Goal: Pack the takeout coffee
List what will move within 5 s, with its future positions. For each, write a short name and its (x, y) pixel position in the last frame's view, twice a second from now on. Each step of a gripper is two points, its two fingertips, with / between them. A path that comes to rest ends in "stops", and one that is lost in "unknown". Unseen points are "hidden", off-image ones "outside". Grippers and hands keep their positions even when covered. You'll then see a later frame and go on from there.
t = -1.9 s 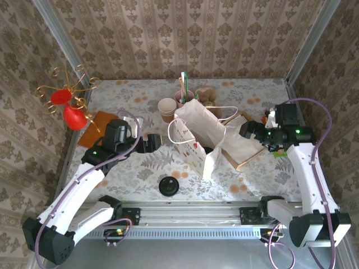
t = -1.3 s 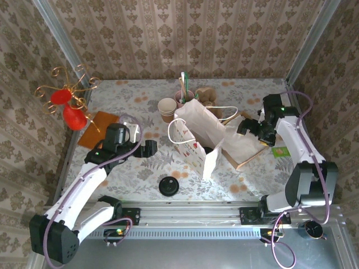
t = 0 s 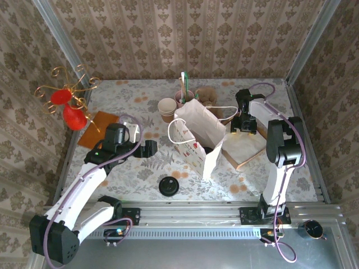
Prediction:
white paper napkin: (243, 140) (243, 140) (243, 140) (244, 140) (244, 140) (243, 139) (245, 137) (250, 127) (256, 118) (253, 109) (216, 105)
robot's left gripper: (138, 143)/(156, 145) (138, 144)/(155, 145) (138, 144)/(155, 145) (138, 144)/(155, 145) (138, 144)/(155, 145) (138, 145)/(155, 146) (138, 145)/(155, 146) (137, 144)/(155, 145) (135, 139)/(151, 138) (133, 134)/(146, 131) (143, 121)/(157, 120)
robot's right gripper: (237, 132)/(249, 133) (239, 132)/(247, 132) (239, 133)/(245, 134) (244, 128)/(244, 128) (231, 134)/(248, 134) (235, 134)/(244, 134) (241, 132)/(242, 132) (250, 122)/(250, 122) (260, 117)/(260, 117) (268, 99)/(268, 99) (227, 84)/(227, 84)

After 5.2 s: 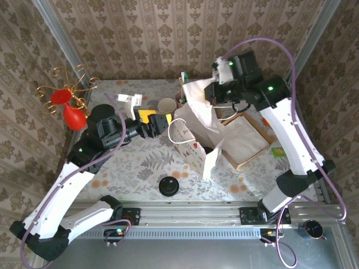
white paper napkin: (201, 103) (192, 111) (187, 112) (176, 105) (171, 104) (169, 106) (165, 111) (157, 116) (151, 122) (149, 124) (152, 123)
robot's left gripper: (155, 112)/(169, 116) (168, 107)/(182, 110) (180, 103)/(183, 103) (169, 92)/(169, 92) (164, 90)/(164, 90) (164, 91)/(164, 91) (164, 91)/(164, 91) (158, 91)/(158, 91) (155, 97)/(155, 97) (156, 100)/(156, 100) (151, 100)/(151, 100)
robot's right gripper: (207, 93)/(207, 93) (194, 100)/(194, 100) (190, 103)/(190, 103) (191, 103)/(206, 99) (184, 112)/(197, 103) (175, 115)/(180, 104) (173, 116)/(172, 106) (166, 128)/(160, 119) (157, 124)/(155, 119) (149, 125)/(150, 122) (153, 126)/(153, 126)

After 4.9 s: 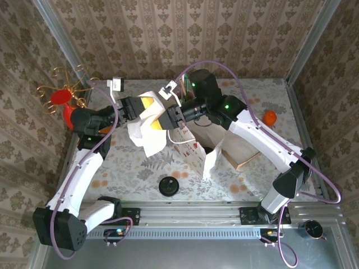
white paper napkin: (148, 123) (167, 120) (171, 120) (175, 119) (177, 119) (174, 110) (174, 109) (172, 112) (177, 118) stops
robot's left gripper: (153, 100)/(153, 100) (145, 99)/(143, 101) (151, 106)/(159, 129) (178, 104)/(183, 135) (173, 108)/(179, 133) (171, 119)/(174, 127) (171, 123)/(171, 123) (170, 125)/(170, 125) (172, 132)/(172, 132) (171, 125)/(171, 125) (172, 126)/(172, 126)
robot's right gripper: (152, 126)/(152, 126) (170, 122)/(170, 122) (176, 121)/(176, 121) (174, 121)/(174, 121) (174, 122)/(174, 122) (175, 121)/(175, 121) (174, 125)/(179, 119) (202, 130)/(211, 105) (175, 113)/(178, 89) (175, 128)/(176, 109) (173, 119)/(174, 115)

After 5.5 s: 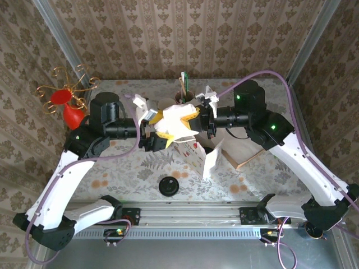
white paper napkin: (177, 122) (187, 113) (208, 101) (204, 113) (202, 121) (201, 128) (200, 134) stops
robot's left gripper: (168, 119)/(173, 137) (148, 114)/(162, 130) (131, 124)/(150, 132) (129, 135)/(148, 143) (129, 137)/(148, 145) (129, 138)/(148, 146) (129, 138)/(148, 146) (129, 138)/(148, 146) (133, 139)/(150, 148) (136, 140)/(152, 149) (138, 141)/(154, 150)
robot's right gripper: (182, 118)/(182, 118) (193, 109)/(193, 109) (215, 99)/(215, 99) (208, 109)/(208, 109) (203, 120)/(203, 120) (198, 127)/(198, 126) (194, 133)/(202, 127) (195, 132)/(204, 125) (196, 127)/(206, 120) (199, 120)/(209, 112) (203, 104)/(217, 96)

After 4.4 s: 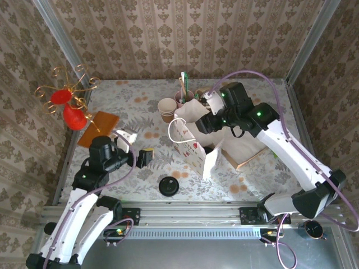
robot's left gripper: (135, 140)/(152, 149) (137, 141)/(153, 150) (140, 141)/(156, 151) (141, 141)/(156, 151) (142, 140)/(157, 149) stops
robot's right gripper: (198, 122)/(209, 115) (202, 107)/(215, 98) (213, 92)/(230, 87) (239, 86)/(261, 90) (263, 100)/(279, 114) (246, 128)/(262, 139) (232, 139)/(251, 144) (233, 140)/(247, 142) (233, 139)/(248, 141) (236, 136)/(247, 137) (234, 139)/(245, 141)

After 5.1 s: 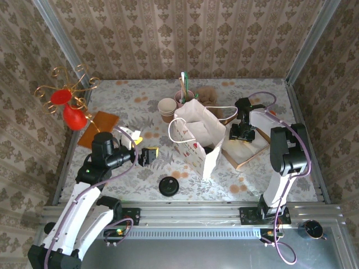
white paper napkin: (244, 140) (243, 139) (241, 138) (240, 136) (238, 133) (238, 129) (243, 121) (250, 112) (258, 104) (269, 99) (275, 81)
robot's left gripper: (143, 139)/(157, 148) (143, 139)/(157, 148) (143, 139)/(157, 148) (143, 139)/(157, 149) (143, 139)/(157, 149) (143, 139)/(157, 149) (143, 139)/(157, 149) (142, 139)/(157, 149) (140, 134)/(154, 144) (141, 127)/(153, 135) (142, 119)/(151, 126)
robot's right gripper: (235, 139)/(244, 140) (237, 137)/(242, 138) (240, 135)/(240, 135) (237, 135)/(242, 136) (241, 131)/(241, 131) (245, 125)/(245, 125) (250, 121)/(250, 121) (261, 107)/(261, 107) (266, 106)/(266, 106) (278, 100)/(278, 100) (282, 83)/(282, 83)

